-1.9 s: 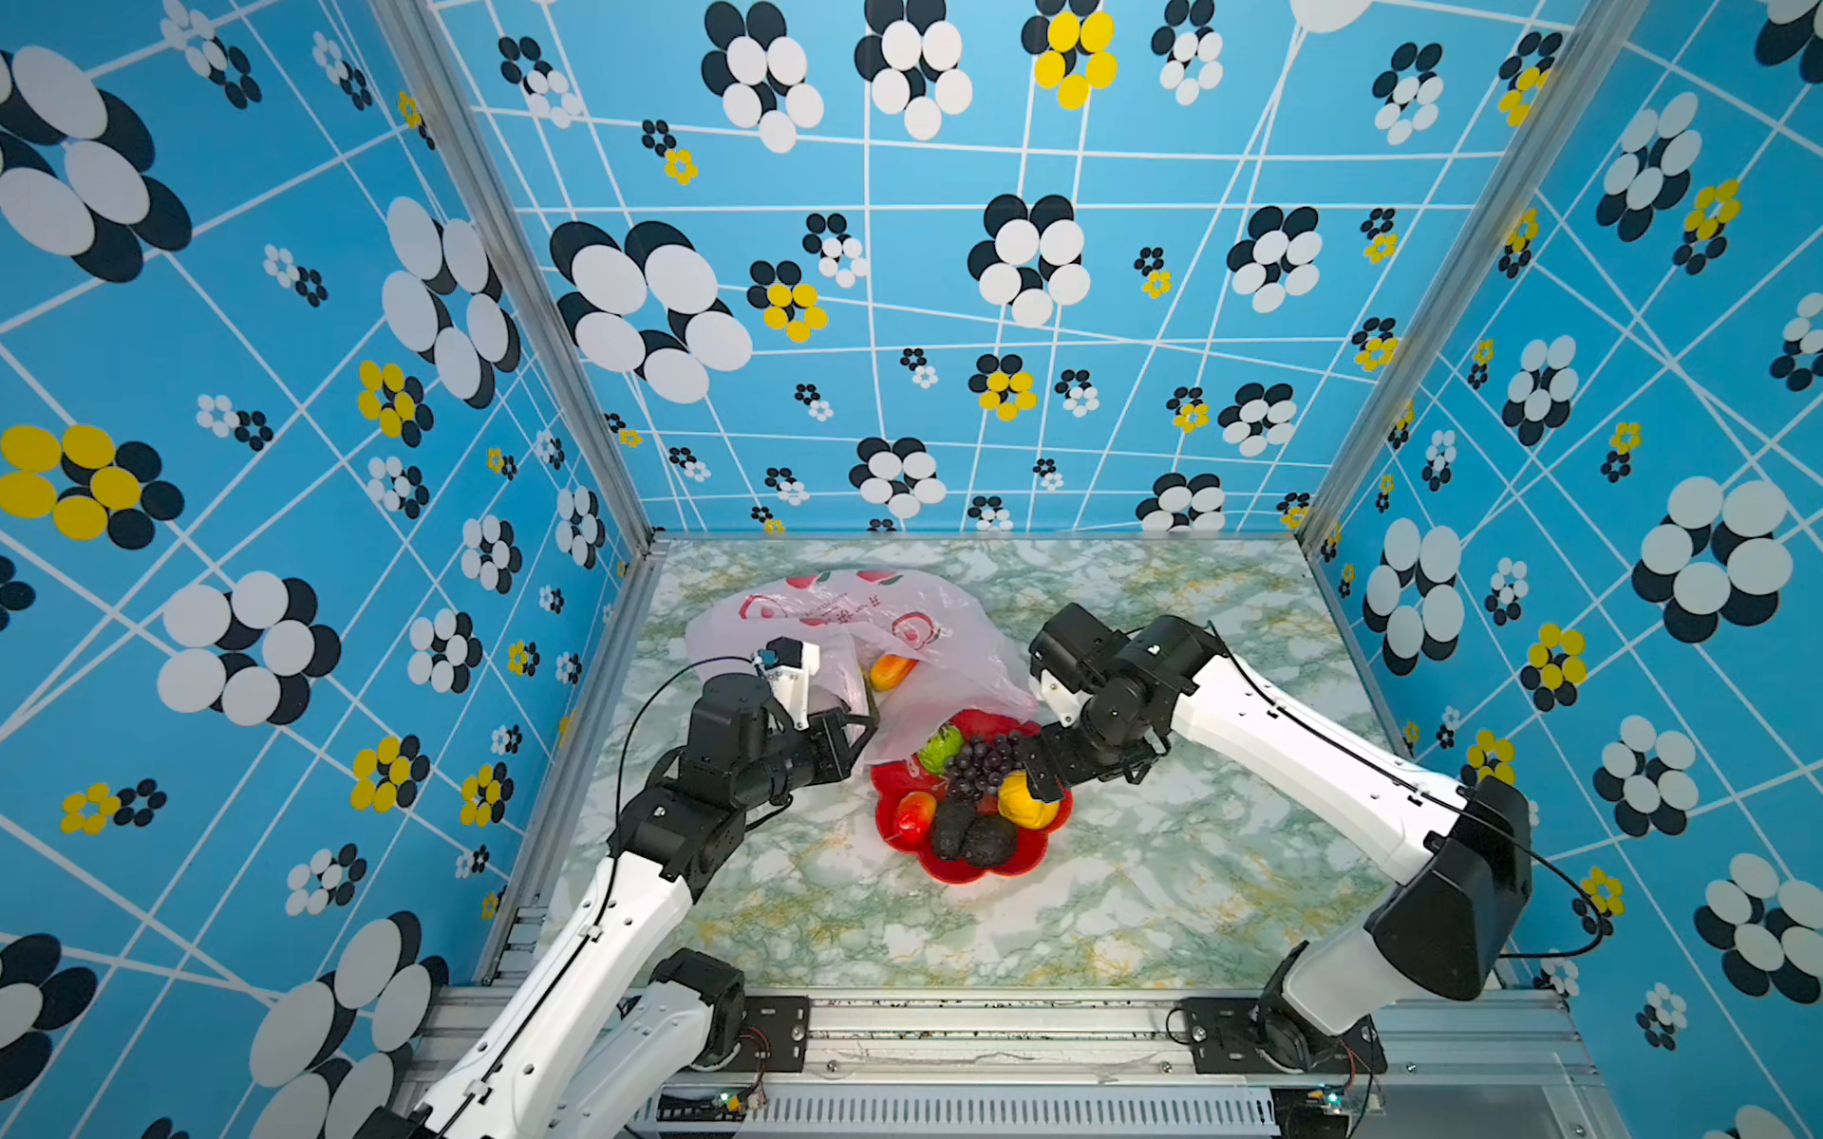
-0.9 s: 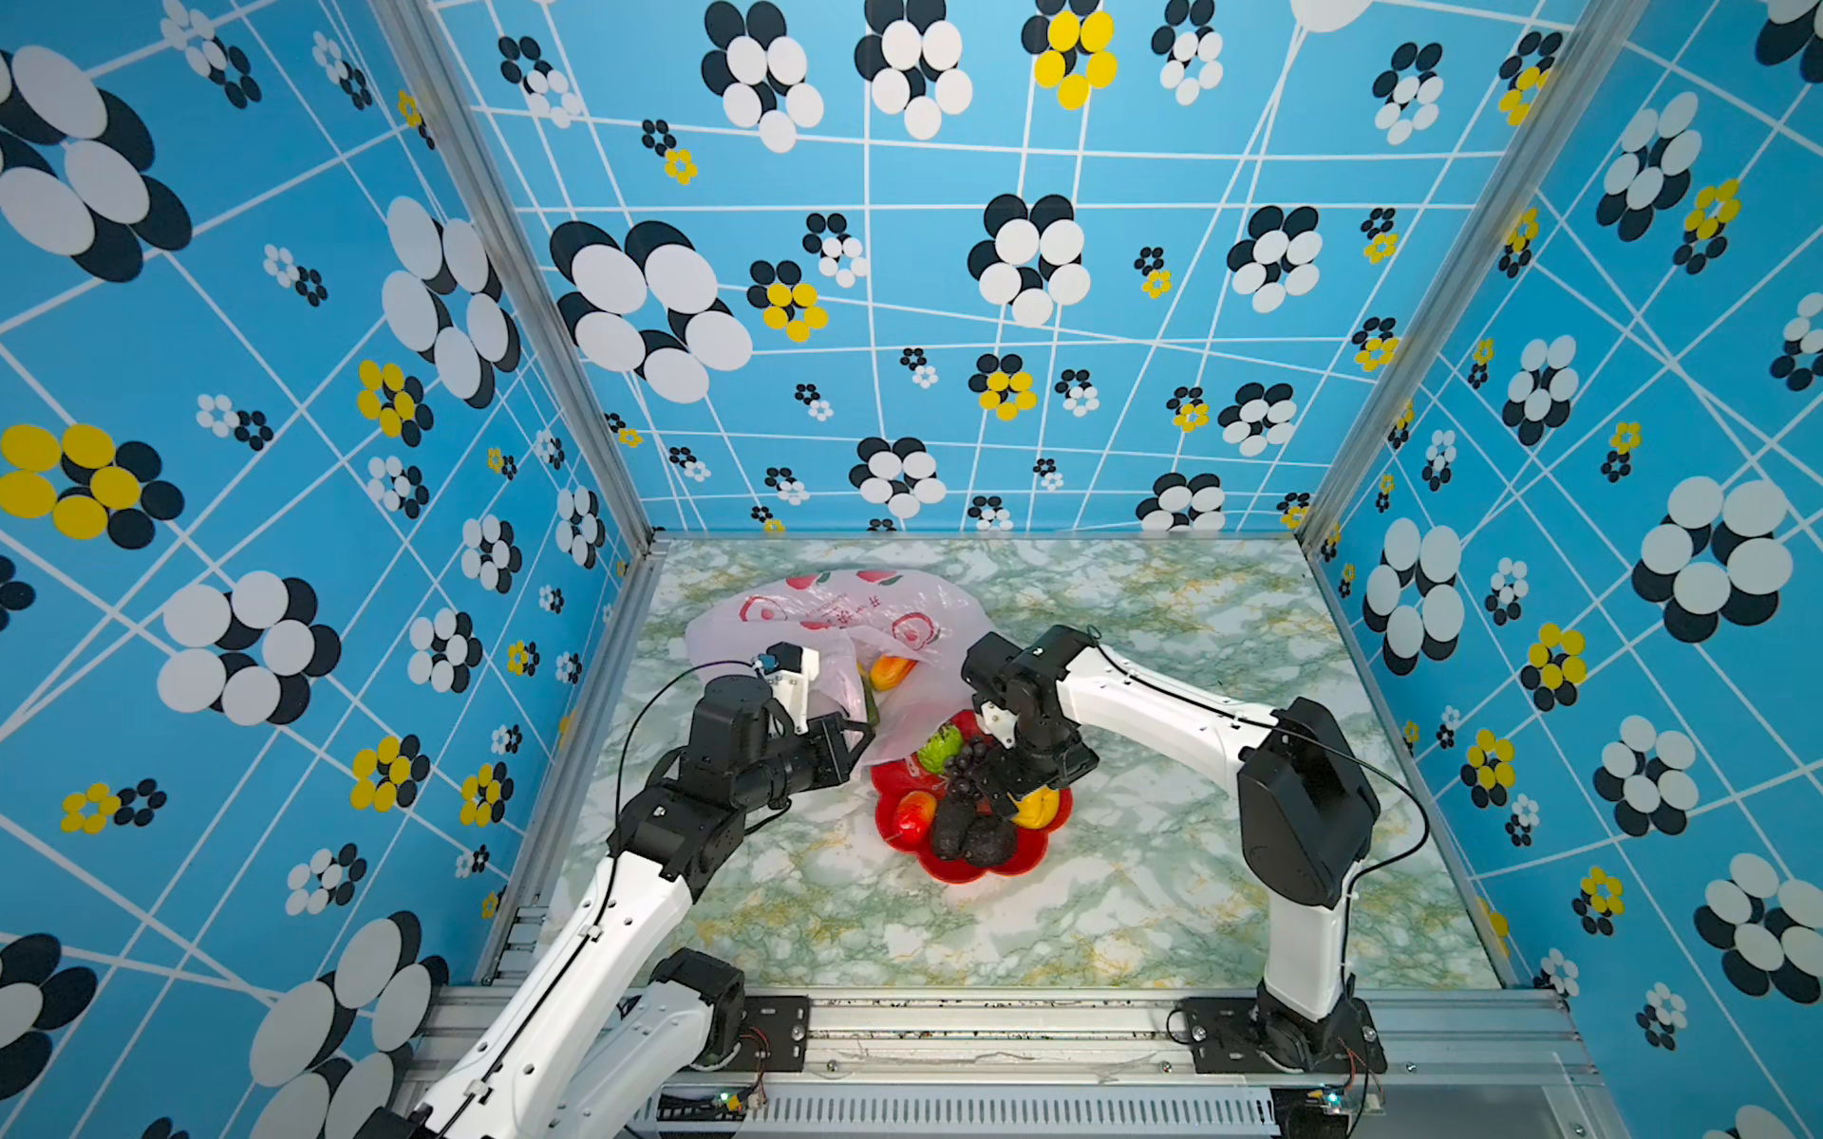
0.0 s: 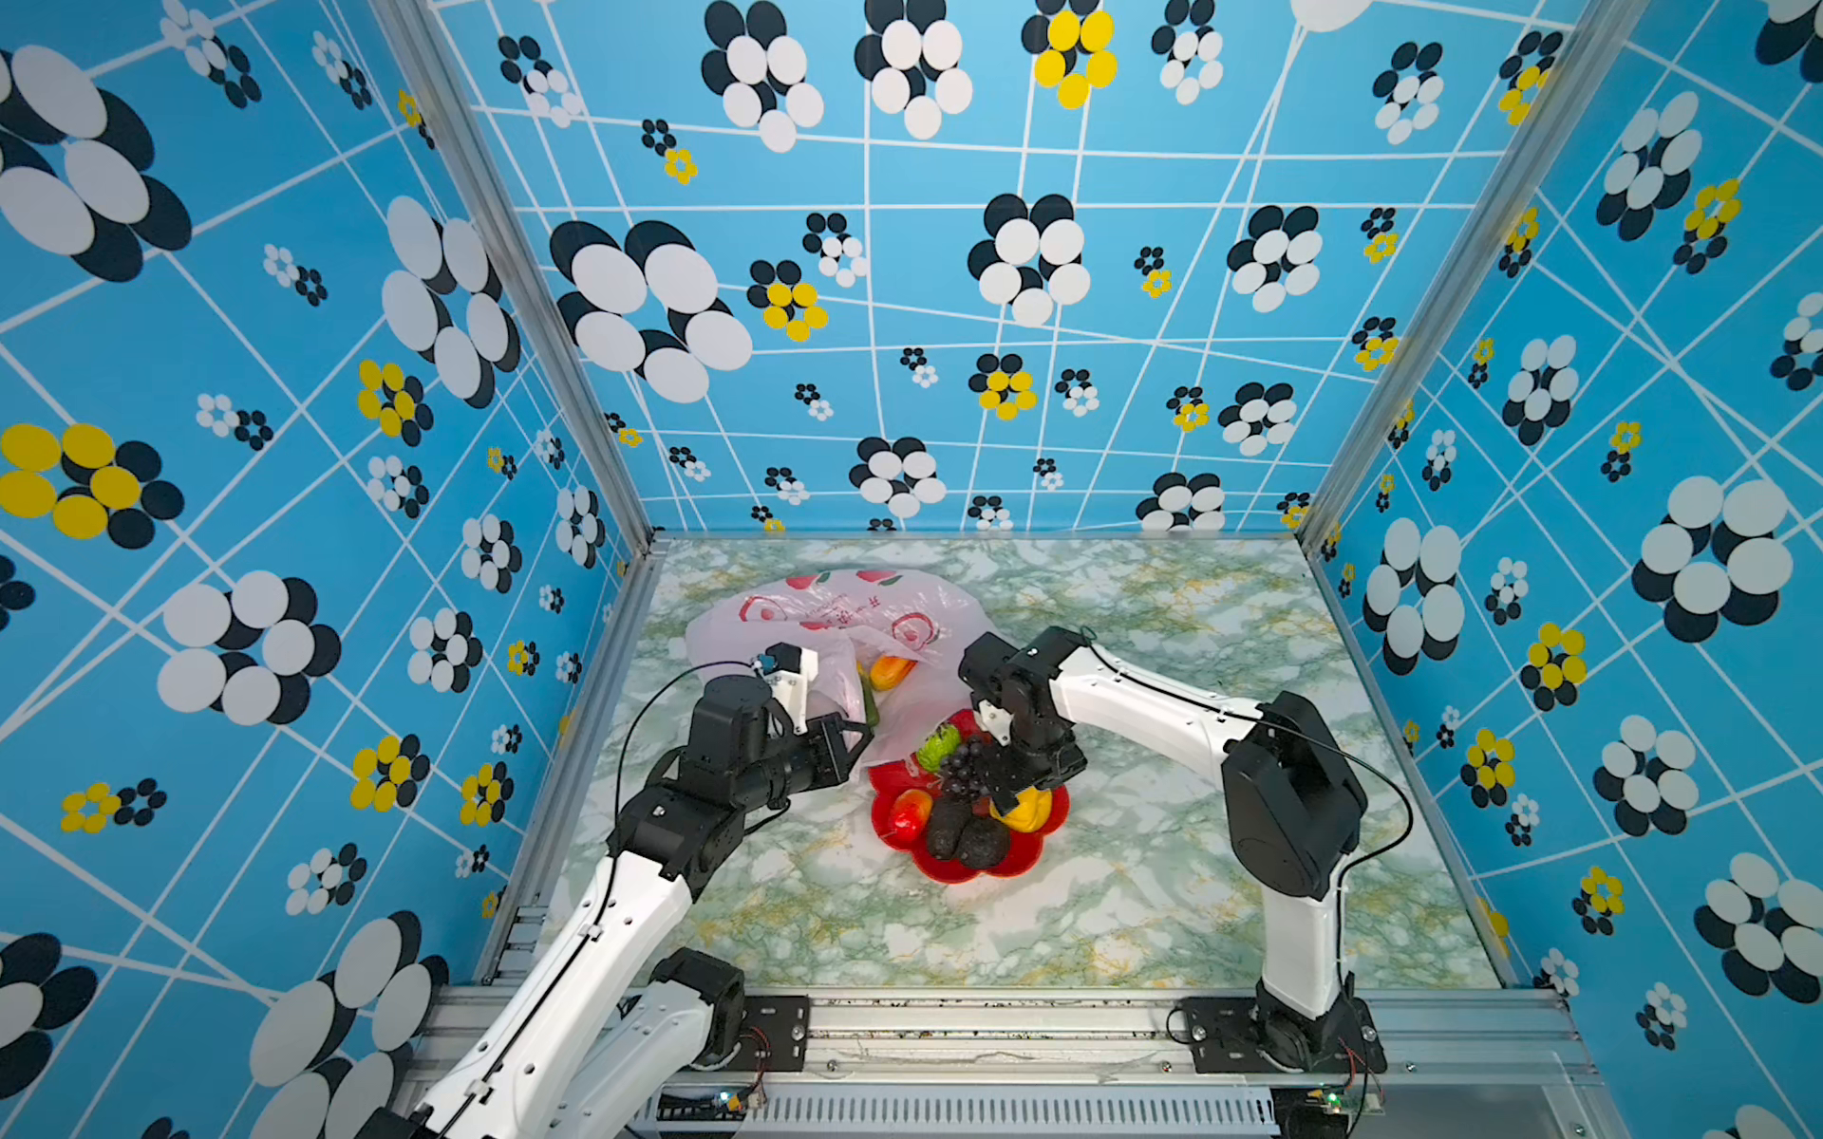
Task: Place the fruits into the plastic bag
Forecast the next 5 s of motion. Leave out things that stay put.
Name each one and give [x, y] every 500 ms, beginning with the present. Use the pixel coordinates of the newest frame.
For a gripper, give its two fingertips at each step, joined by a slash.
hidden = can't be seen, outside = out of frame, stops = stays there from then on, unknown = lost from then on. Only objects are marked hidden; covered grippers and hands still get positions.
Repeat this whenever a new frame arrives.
yellow lemon: [1023, 803] [1026, 787] [993, 756] [918, 712] [878, 685] [856, 681] hidden hidden hidden hidden hidden
robot's right gripper: [1002, 811]/[1047, 787] [1017, 785]/[1053, 768] [986, 761]/[1023, 765] [897, 694]/[927, 714] [856, 673]/[882, 700] [821, 604]/[855, 653] [873, 611]/[923, 646] [1010, 707]/[1082, 714] [1020, 805]/[1077, 803] [980, 828]/[1027, 821] [976, 842]/[1026, 835]

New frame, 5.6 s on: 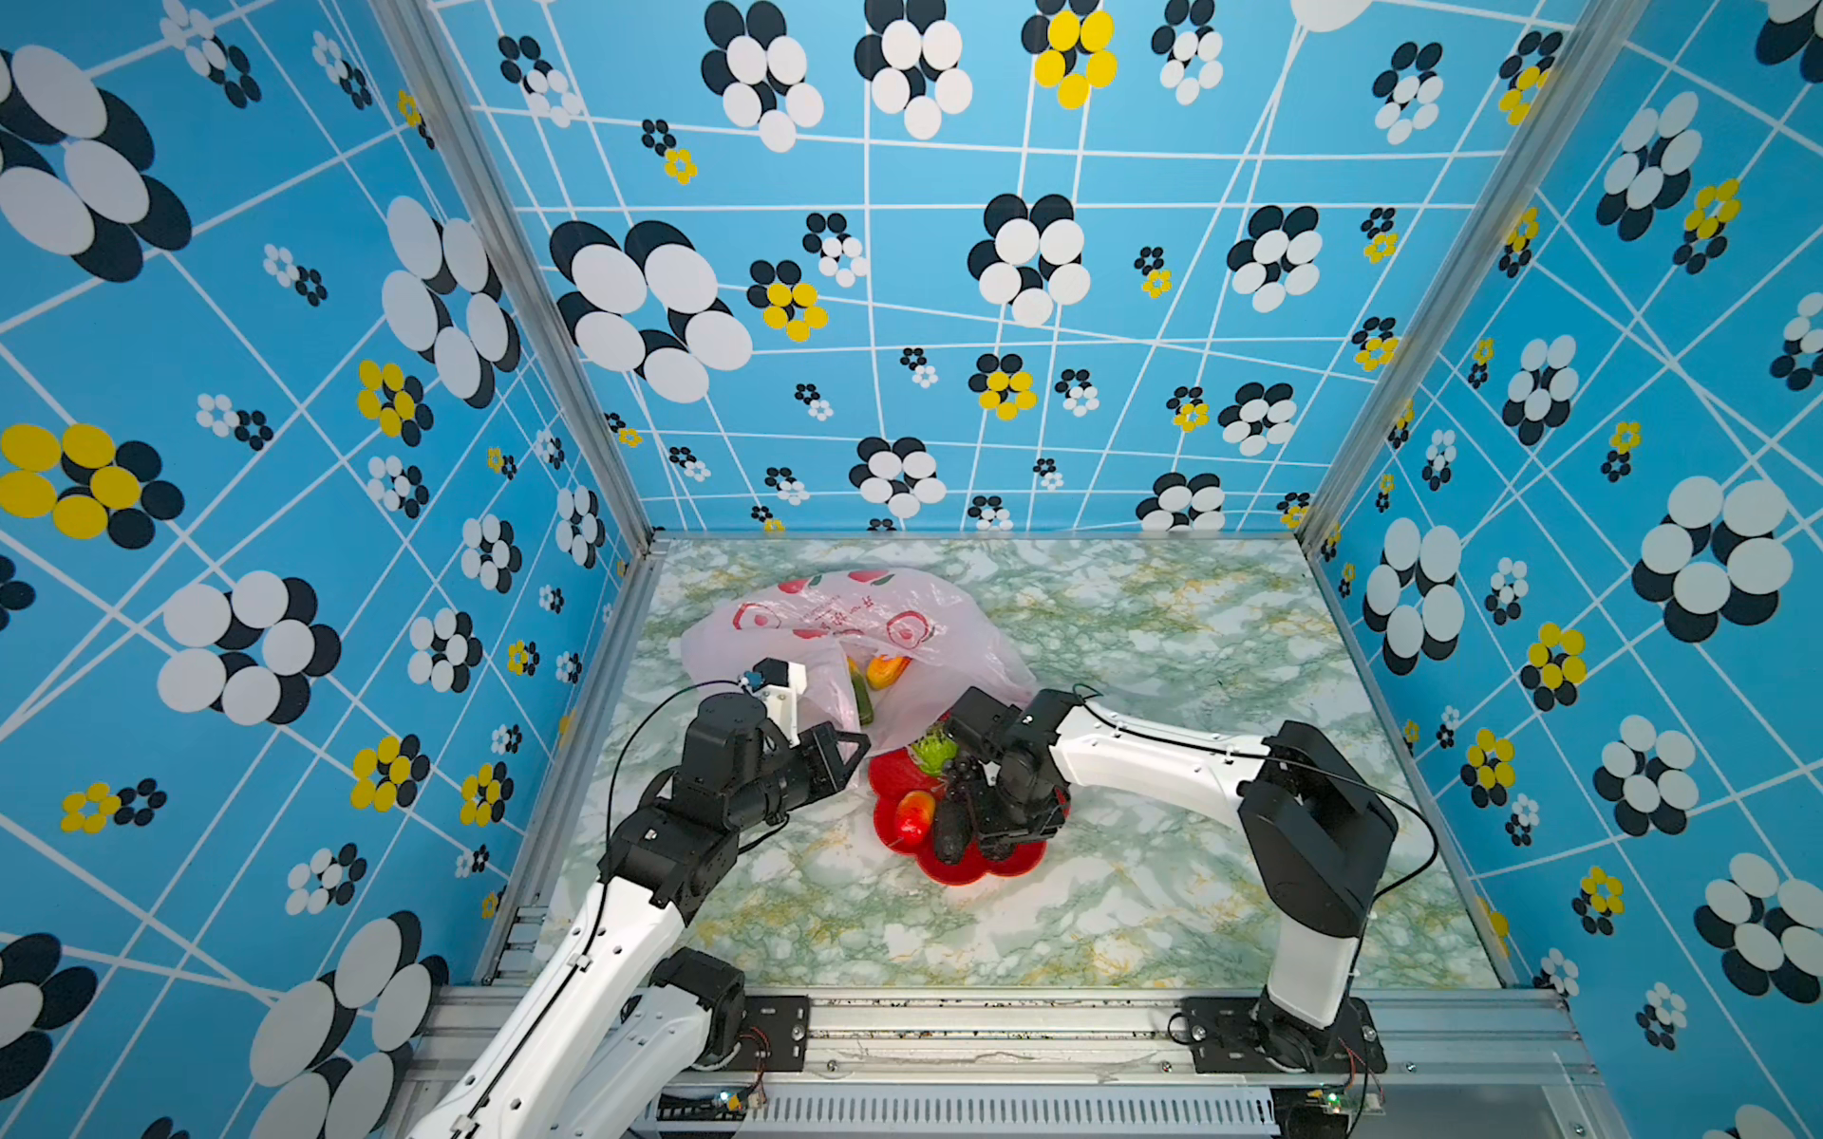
dark avocado: [994, 829] [1006, 829] [997, 797] [880, 703] hidden hidden hidden hidden hidden hidden hidden
robot's right gripper: [982, 844]/[1017, 839] [999, 850]/[1034, 847] [973, 816]/[1007, 817] [849, 735]/[880, 740] [815, 693]/[852, 713] [880, 677]/[923, 691] [965, 816]/[1015, 820] [943, 841]/[993, 842] [934, 844]/[984, 840] [944, 847]/[978, 844] [949, 845]/[979, 842]

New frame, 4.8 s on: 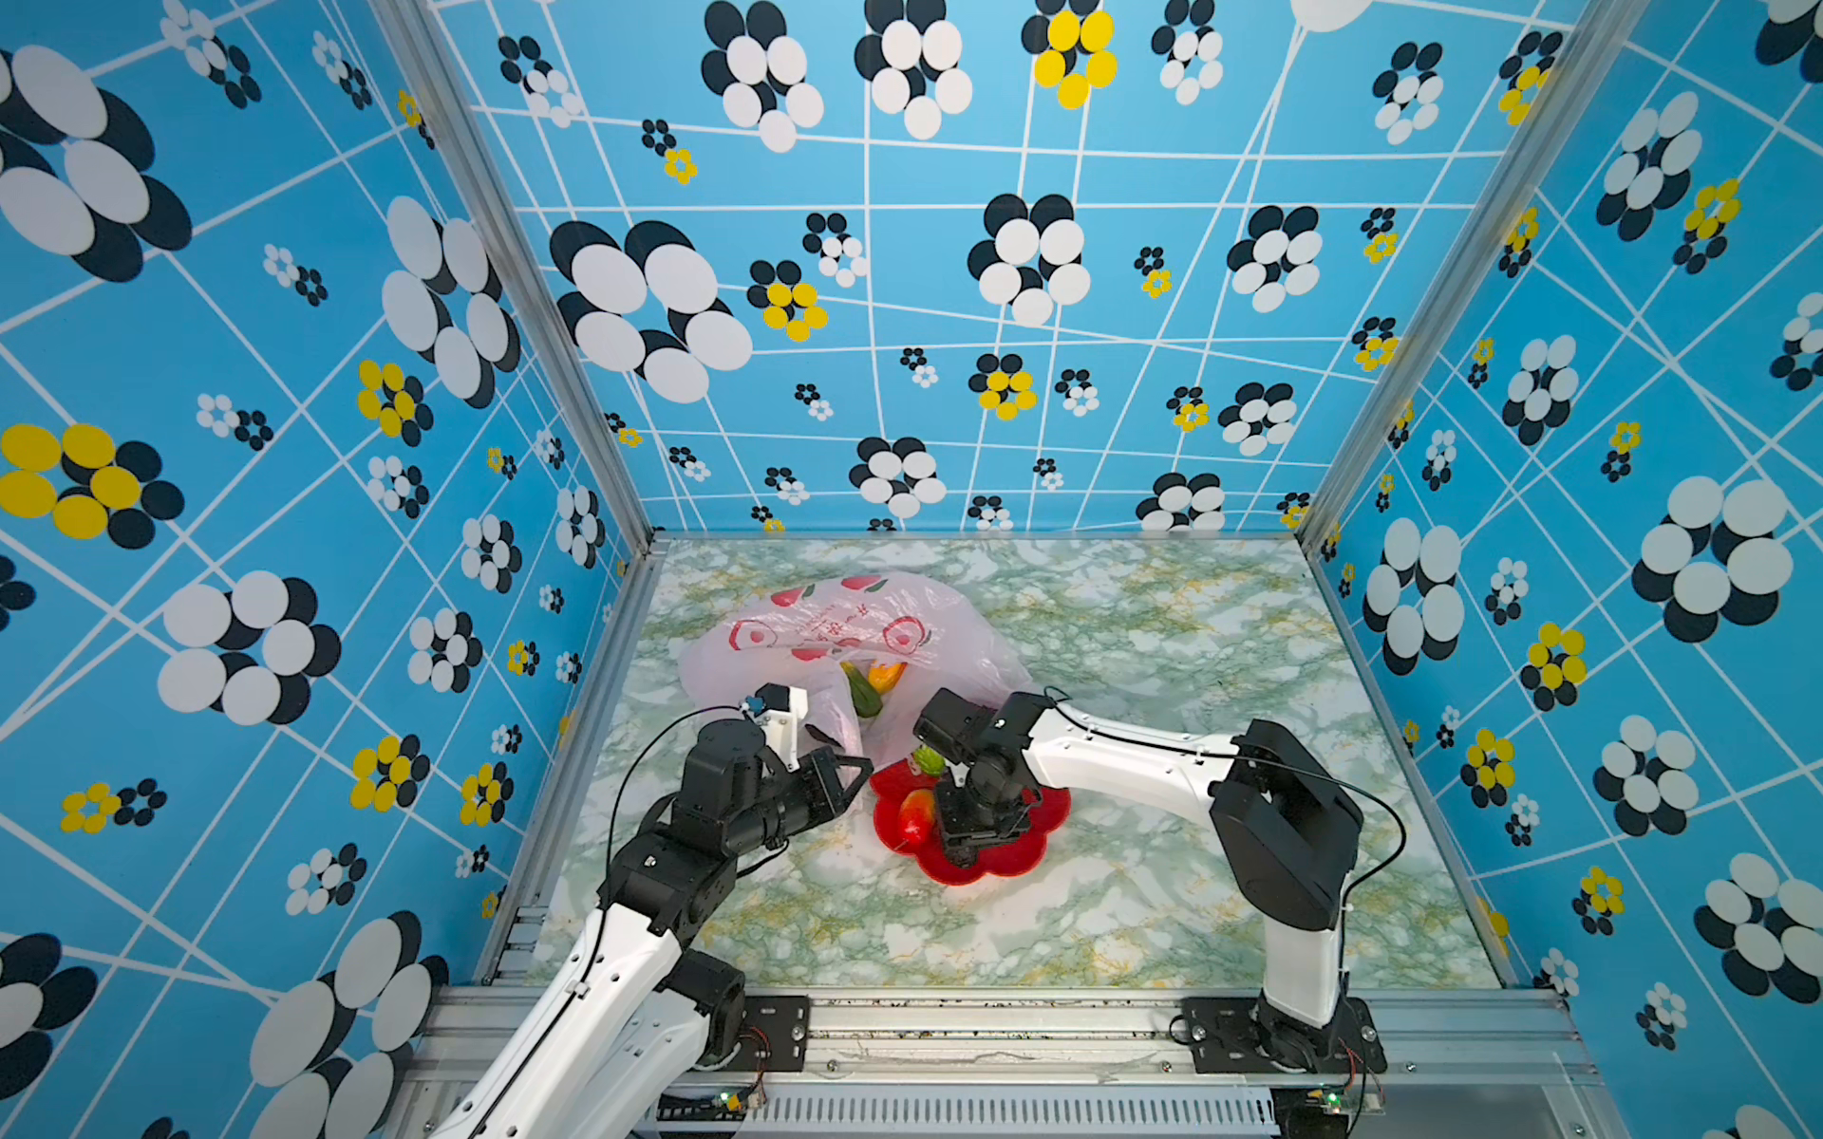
pink plastic bag: [852, 655] [852, 655] [852, 655] [851, 655] [858, 650] [876, 642] [895, 633] [910, 635] [922, 646] stops
dark avocado: [957, 826] [960, 823] [953, 808] [902, 739] [859, 714] [866, 712] [874, 710] [885, 702] [899, 690] stops
red-yellow mango: [886, 675] [886, 675] [886, 675] [886, 675] hidden hidden [911, 661] [931, 661] [969, 661] stops
green-orange papaya: [863, 689] [863, 689] [863, 689] [859, 687] [855, 682] [868, 683] [880, 685] [899, 680] [924, 667] stops
robot's left gripper: [874, 763]/[874, 763] [874, 763]/[874, 763] [875, 764]/[875, 764] [862, 760]/[862, 760] [856, 751]/[856, 751] [869, 747]/[869, 746] [859, 722]/[860, 722] [891, 693]/[891, 693] [898, 699]/[898, 699] stops
robot's right gripper: [947, 847]/[978, 844] [948, 842]/[978, 840] [947, 834]/[976, 834] [883, 733]/[908, 737] [824, 734]/[845, 742] [799, 603]/[841, 632] [902, 568]/[951, 597] [1013, 558]/[1063, 594] [1003, 636]/[1043, 674] [983, 682]/[1027, 701] [968, 659]/[992, 677]

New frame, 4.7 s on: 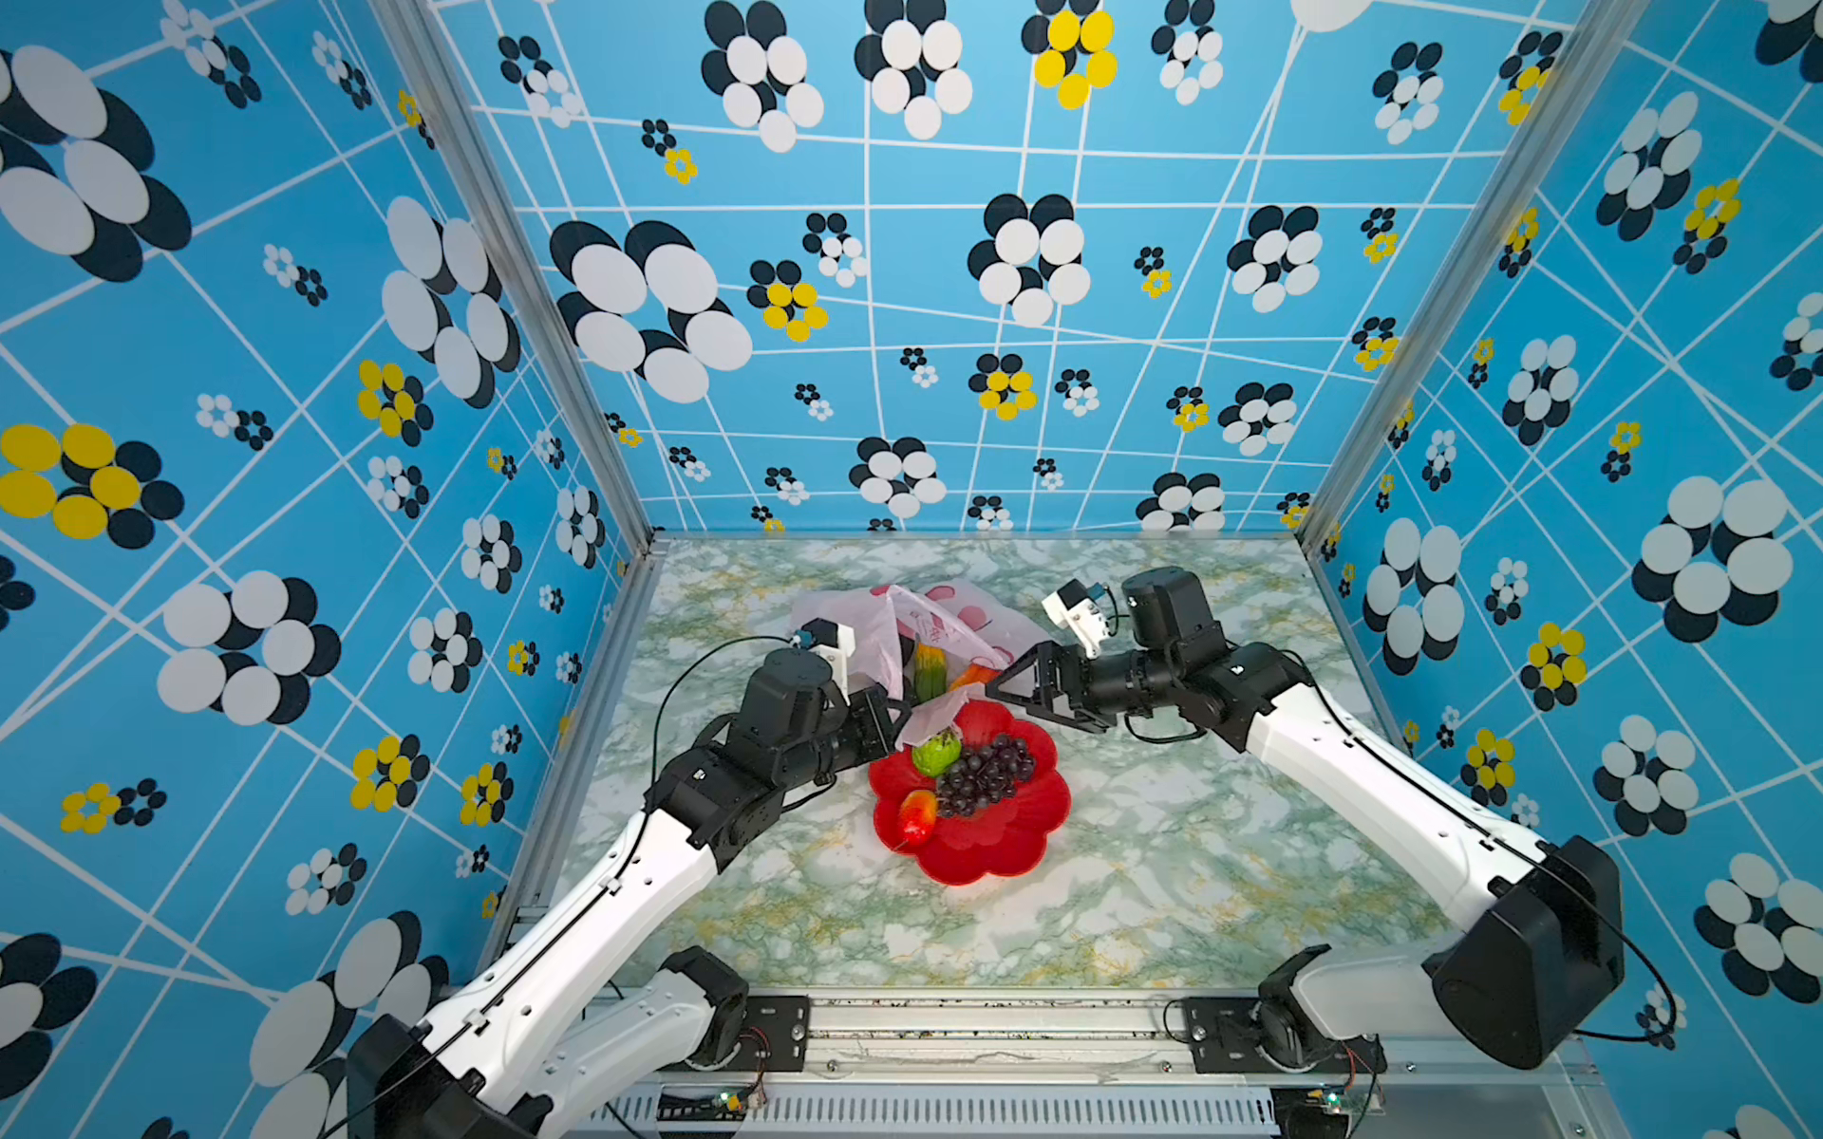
pink plastic bag: [917, 649] [923, 649] [903, 609] [929, 624] [971, 652] [982, 660] [992, 649] [1015, 646] [977, 639] stops
dark avocado: [906, 655] [897, 652] [900, 646] [909, 652] [970, 676] [989, 676] [998, 663] [1023, 671] [1004, 681] hidden hidden
dark avocado: [900, 692] [897, 692] [894, 686] [894, 678] [930, 687] [951, 685] [954, 683] [973, 683] [979, 683] hidden hidden
green custard apple: [934, 749] [934, 749] [934, 749] [934, 749] [934, 749] [934, 749] [934, 749] [937, 752] [935, 752] [907, 779] [900, 786]
small red-orange fruit: [917, 814] [917, 814] [917, 814] [917, 814] [917, 814] [917, 814] [917, 814] [917, 814] [915, 817] [905, 849] [903, 857]
purple grapes: [986, 775] [986, 775] [986, 775] [986, 775] [986, 775] [986, 775] [986, 775] [986, 777] [983, 780] [960, 794] [954, 797]
red-yellow mango: [974, 675] [983, 663] [966, 635] [966, 641] [1018, 664] [1047, 671] hidden hidden hidden hidden hidden
green-orange papaya: [929, 672] [926, 666] [923, 649] [931, 649] [991, 671] [1016, 677] hidden hidden hidden hidden hidden
robot's left gripper: [910, 705]/[911, 705] [901, 709]/[902, 709] [900, 719]/[900, 719] [878, 706]/[878, 706] [876, 705]/[876, 705] [835, 698]/[836, 698] [842, 690]/[842, 690] [851, 669]/[851, 669] [847, 578]/[847, 578] [831, 475]/[831, 475] [845, 505]/[846, 505]
robot's right gripper: [985, 691]/[1023, 710] [957, 604]/[970, 620] [954, 458]/[925, 492] [987, 539]/[1009, 582] [1074, 629]/[1135, 655] [1111, 589]/[1155, 645] [1161, 475]/[1151, 557] [1152, 451]/[1131, 526] [979, 511]/[974, 604] [1013, 699]/[1074, 768] [1029, 646]/[1092, 672]

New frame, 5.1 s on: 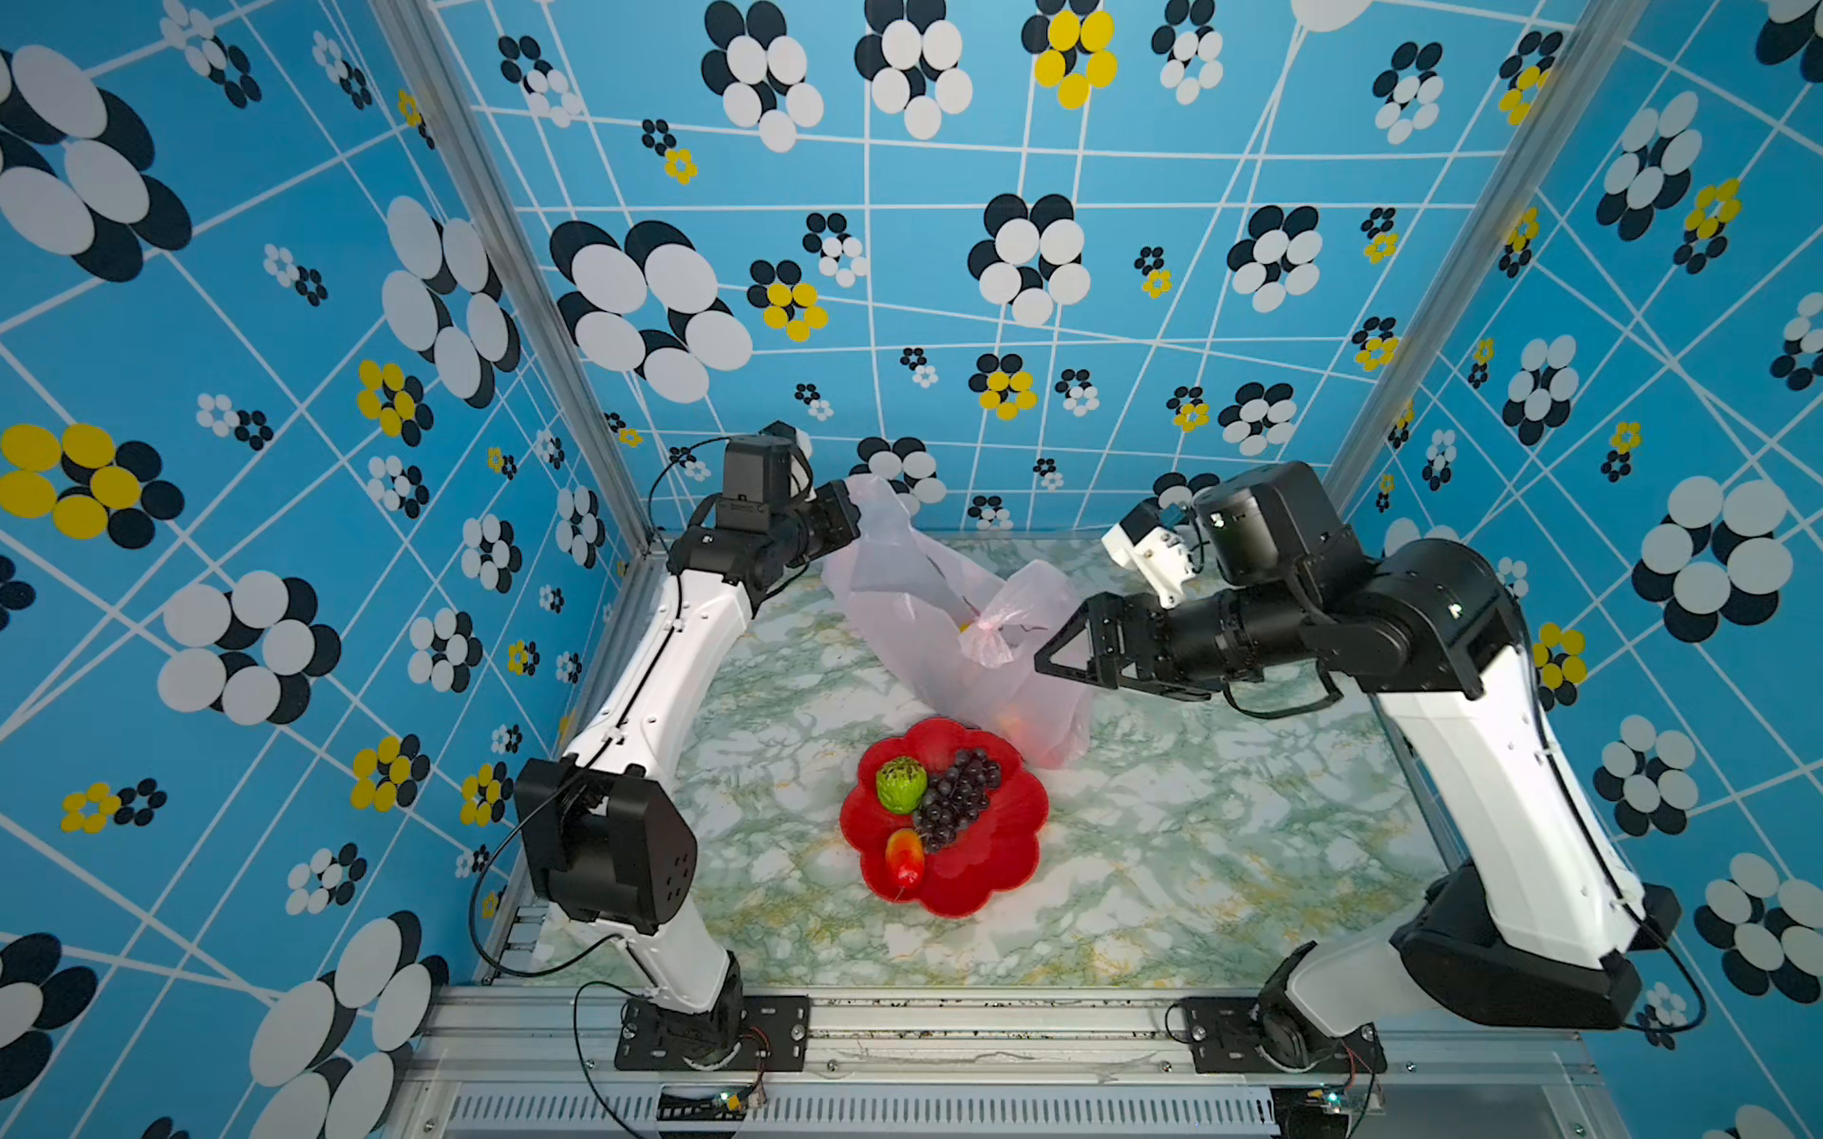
green custard apple: [900, 786] [900, 786] [900, 786] [900, 786] [900, 789] [900, 788] [904, 778] [914, 728] [923, 615] [914, 646] hidden
robot's left gripper: [855, 508]/[855, 508] [856, 540]/[857, 540] [845, 604]/[846, 604] [845, 612]/[845, 612] [847, 612]/[847, 612] [852, 616]/[852, 616] [856, 618]/[856, 618] [857, 619]/[857, 619] [864, 621]/[864, 620] stops
robot's right gripper: [1043, 667]/[1111, 676] [918, 704]/[994, 670] [928, 837]/[998, 792] [875, 823]/[931, 774] [870, 803]/[919, 765] [880, 802]/[920, 771] [888, 793]/[922, 767] [929, 787]/[967, 765] [904, 618]/[948, 609] [891, 654]/[933, 647] [935, 682]/[982, 677]

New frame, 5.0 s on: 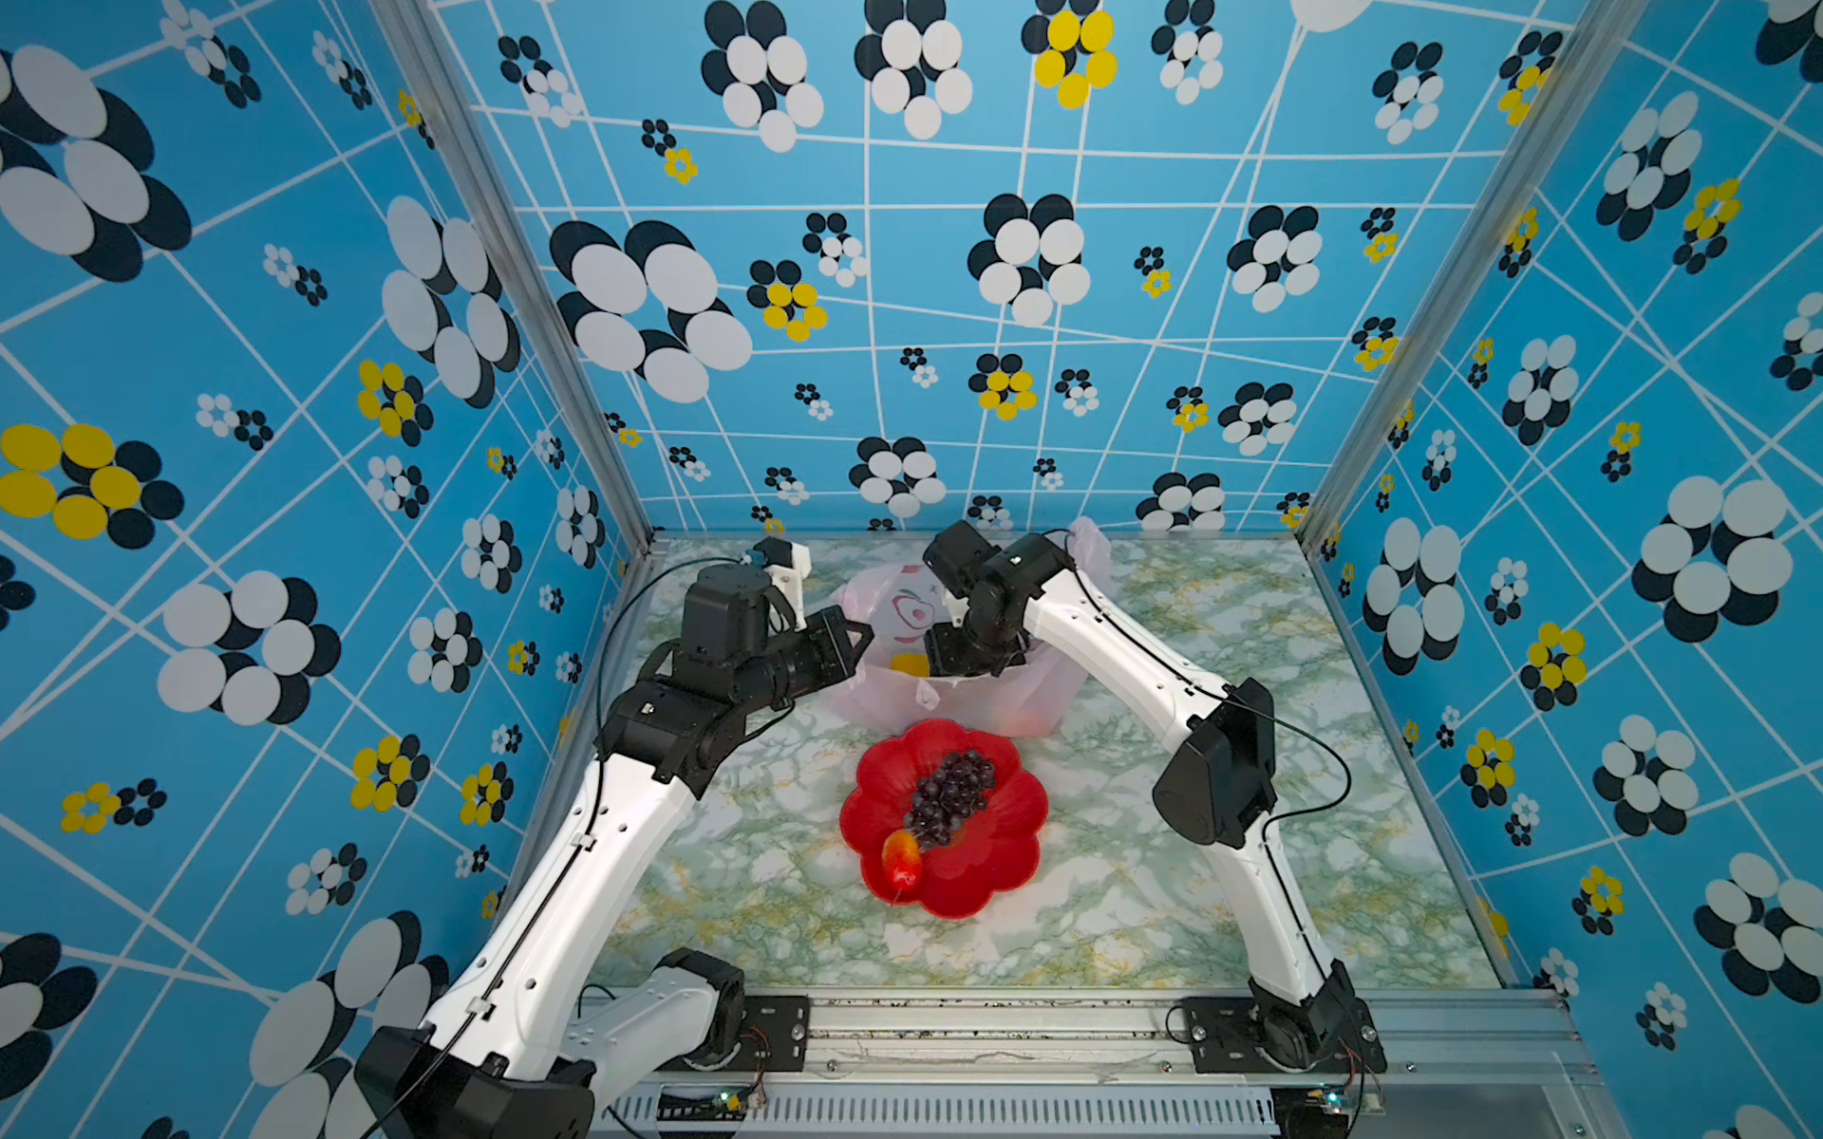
small red-orange fruit: [900, 857] [900, 857] [900, 857] [900, 857] [900, 857] [900, 857] [903, 860] [909, 860] [922, 802] [935, 708] [946, 632]
robot's right gripper: [935, 682]/[982, 677] [928, 663]/[987, 657] [945, 614]/[1013, 613] [940, 818]/[1002, 799] [899, 852]/[950, 850] [895, 871]/[941, 873] [888, 875]/[930, 874] [893, 874]/[925, 872] [922, 841]/[954, 836] [928, 655]/[959, 657] [935, 643]/[967, 645]

